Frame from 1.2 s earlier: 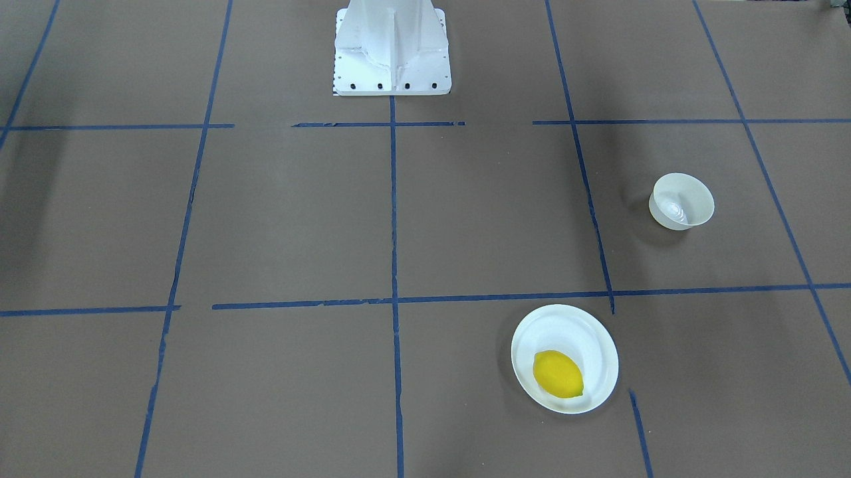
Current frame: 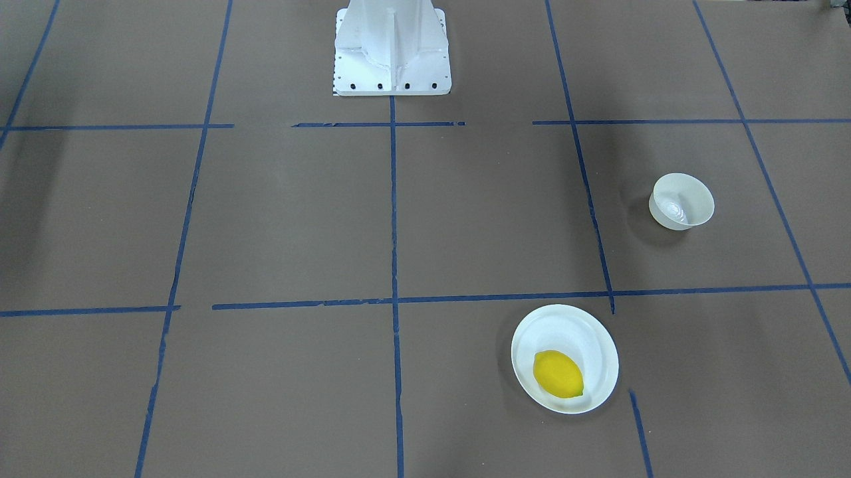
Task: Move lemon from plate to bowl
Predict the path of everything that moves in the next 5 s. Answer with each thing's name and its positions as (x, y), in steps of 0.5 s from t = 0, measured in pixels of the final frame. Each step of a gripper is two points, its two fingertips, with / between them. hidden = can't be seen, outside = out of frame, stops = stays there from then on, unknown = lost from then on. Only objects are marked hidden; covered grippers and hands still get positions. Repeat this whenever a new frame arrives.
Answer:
yellow lemon: (558, 374) (558, 374) (558, 374) (558, 374) (558, 374) (558, 374) (558, 374) (583, 369) (611, 357) (676, 285) (704, 245)
robot's left gripper: outside (850, 247)/(798, 241) (754, 308)/(706, 323) (637, 352)/(598, 382) (590, 356)/(554, 389) (575, 357)/(541, 391) (569, 359)/(536, 390) (566, 366)/(543, 388) (610, 349)/(583, 367) (694, 266)/(656, 272) (752, 186)/(713, 186)

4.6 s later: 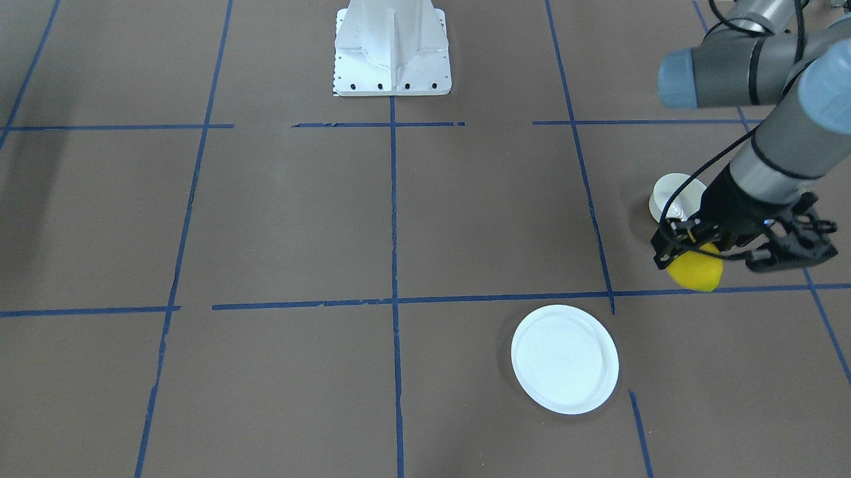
yellow lemon: (694, 266) (708, 237) (721, 208) (727, 189) (711, 195) (696, 201) (686, 204) stops
robot's left gripper: (714, 237)/(675, 240) (760, 180)/(722, 179) (764, 180)/(729, 180) (722, 192)/(691, 191) (703, 191)/(673, 190) (693, 203)/(664, 201) (699, 204)/(659, 201) (708, 201)/(665, 196) (817, 203)/(765, 194) outside/(847, 170) outside/(850, 155)

